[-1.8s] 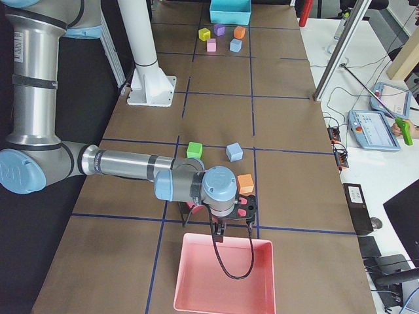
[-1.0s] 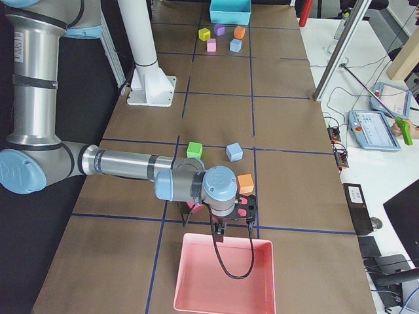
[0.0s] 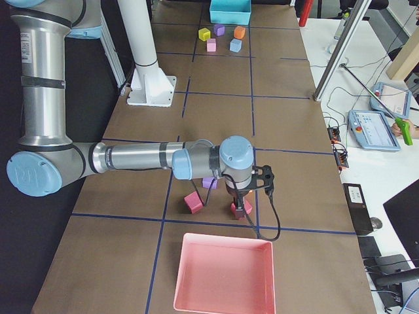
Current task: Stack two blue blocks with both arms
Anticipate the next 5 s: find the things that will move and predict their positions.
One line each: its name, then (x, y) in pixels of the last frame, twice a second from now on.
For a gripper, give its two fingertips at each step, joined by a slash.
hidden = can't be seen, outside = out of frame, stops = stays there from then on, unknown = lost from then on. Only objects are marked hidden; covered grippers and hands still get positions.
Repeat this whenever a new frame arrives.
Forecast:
light blue block: hidden hidden (234, 152) (234, 152) (234, 152) (235, 152) (236, 152) (237, 152) (244, 136) (242, 115) (239, 95)
robot's right gripper: (239, 189)/(240, 213) (243, 149)/(250, 169) (238, 134)/(246, 150) (236, 137)/(244, 152) (234, 138)/(241, 152) (232, 142)/(239, 156) (230, 145)/(237, 159) (233, 148)/(237, 157) (241, 132)/(245, 141) (242, 101)/(243, 109) (239, 86)/(238, 92)

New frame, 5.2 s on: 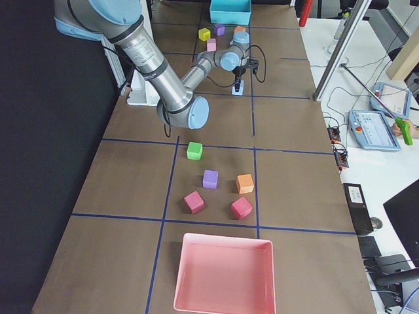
robot's left gripper: outside outside/(233, 3) outside/(233, 4) outside/(233, 4) (237, 3)/(233, 7) (238, 15)/(232, 20) (240, 31)/(234, 36) (238, 38)/(232, 44) (238, 44)/(233, 49) (237, 46)/(234, 49) (238, 38)/(235, 42)
robot's right gripper: (238, 85)/(237, 92) (235, 88)/(234, 94) (234, 88)/(233, 94) (234, 85)/(232, 94) (236, 80)/(234, 90) (241, 72)/(239, 83) (240, 72)/(240, 82) (244, 77)/(245, 89) (247, 82)/(249, 95) (249, 86)/(252, 98) (247, 99)/(251, 112)

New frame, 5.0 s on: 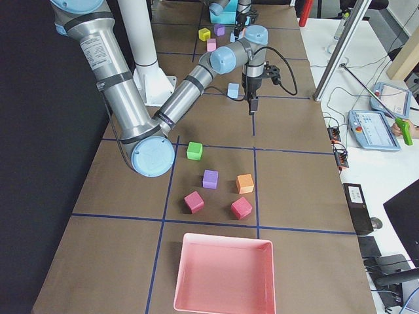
light blue block: (236, 37) (235, 49) (235, 61) (235, 72) (235, 78) (235, 80) stops
robot's left gripper: (238, 37)/(235, 41) (240, 40)/(238, 45) (237, 60)/(236, 65) (235, 72)/(234, 77) (237, 79)/(236, 84) (237, 80)/(236, 85) (237, 80)/(236, 85) (236, 81)/(235, 86) (235, 81)/(234, 86) (235, 78)/(234, 87) (237, 72)/(236, 81)
robot's right gripper: (247, 101)/(251, 114) (245, 132)/(250, 150) (238, 167)/(242, 188) (233, 180)/(236, 201) (232, 184)/(234, 206) stops

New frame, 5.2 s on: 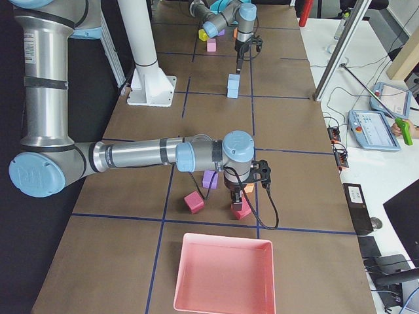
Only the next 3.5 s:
robot's left gripper: (237, 64)/(237, 73) (234, 41)/(233, 49) (240, 19)/(238, 26) outside/(243, 4) outside outside/(234, 1) stops
robot's right gripper: (234, 184)/(236, 206) (233, 185)/(235, 208) (229, 193)/(231, 216) (224, 199)/(225, 223) (224, 195)/(226, 219) stops

